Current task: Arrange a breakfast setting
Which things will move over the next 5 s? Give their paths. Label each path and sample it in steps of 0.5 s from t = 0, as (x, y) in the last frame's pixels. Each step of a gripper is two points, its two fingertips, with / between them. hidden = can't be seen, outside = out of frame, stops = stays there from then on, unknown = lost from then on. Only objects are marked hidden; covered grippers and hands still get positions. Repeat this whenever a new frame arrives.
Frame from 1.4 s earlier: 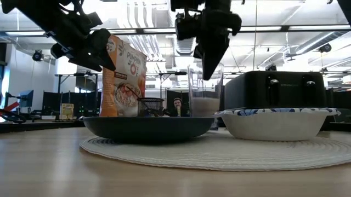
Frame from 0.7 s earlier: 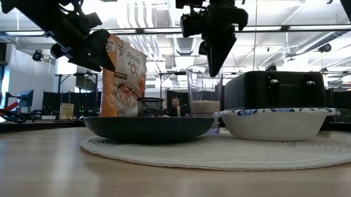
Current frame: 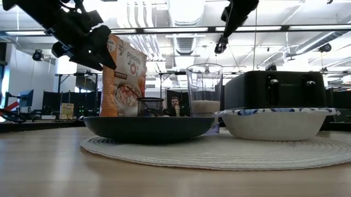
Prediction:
robot's left gripper: (103, 69)/(115, 68) (102, 69)/(114, 68) (102, 68)/(114, 67) (102, 68)/(115, 66) (102, 68)/(115, 66) (102, 68)/(115, 66) (107, 65)/(119, 62) (106, 57)/(120, 55) (97, 61)/(117, 58) (103, 77)/(123, 76) (114, 83)/(124, 83)
robot's right gripper: (226, 35)/(225, 38) (250, 44)/(249, 48) (259, 53)/(257, 57) (267, 68)/(265, 71) (273, 75)/(272, 77) (275, 82)/(274, 84) stops

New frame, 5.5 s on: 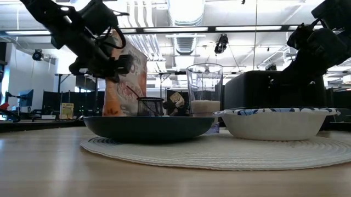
orange and white cereal bag: (124, 80) (105, 75) (89, 61) (71, 57) (76, 27) (79, 4) (82, 11) (93, 3) (107, 0) (121, 0) (136, 0)
robot's left gripper: (118, 80)/(118, 80) (99, 70)/(99, 70) (82, 51)/(82, 51) (63, 43)/(63, 43) outside outside outside outside outside outside outside

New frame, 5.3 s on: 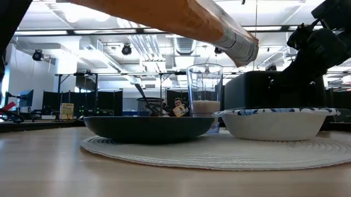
orange and white cereal bag: (145, 0) (186, 0) (207, 0) (228, 0) (252, 0) (252, 0) (253, 0) (227, 0) (189, 3) (148, 8) (132, 9)

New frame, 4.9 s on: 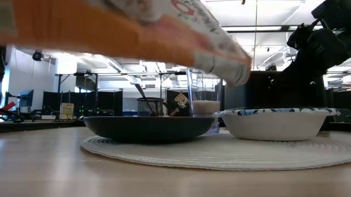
orange and white cereal bag: (115, 11) (200, 0) (225, 0) (232, 0) (198, 10) (155, 23) (123, 30) (109, 31) (95, 32) (86, 45) (79, 67)
robot's left gripper: outside outside outside outside outside outside outside outside outside (86, 18)/(86, 18) (80, 52)/(80, 52)

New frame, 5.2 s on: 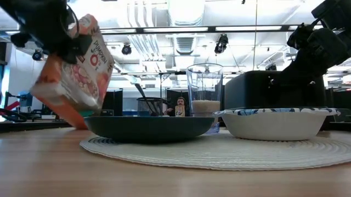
orange and white cereal bag: (76, 76) (72, 79) (71, 81) stops
robot's left gripper: (76, 61)/(76, 61) (70, 77)/(70, 77) (69, 81)/(69, 81) (63, 85)/(71, 88) (43, 83)/(55, 87) (69, 61)/(78, 61) (110, 42)/(115, 42) (124, 48)/(126, 50) (142, 59)/(143, 61) (143, 64)/(145, 64) (154, 54)/(158, 52)

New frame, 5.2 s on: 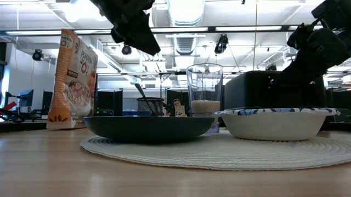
robot's left gripper: (154, 54)/(158, 52) (153, 55)/(156, 52) (153, 54)/(156, 51) (154, 53)/(158, 49) (155, 53)/(158, 49) (154, 53)/(158, 50) (154, 53)/(158, 51) (152, 56)/(155, 53) (150, 57)/(153, 55) (150, 57)/(152, 56) (147, 60)/(148, 59)
robot's right gripper: (275, 82)/(274, 84) (275, 82)/(274, 84) (275, 82)/(274, 84) (273, 80)/(272, 83) (260, 52)/(259, 55) (275, 45)/(279, 49) (286, 49)/(296, 50) (282, 61)/(291, 61) (280, 78)/(289, 77) (277, 77)/(286, 76) (279, 79)/(284, 79)

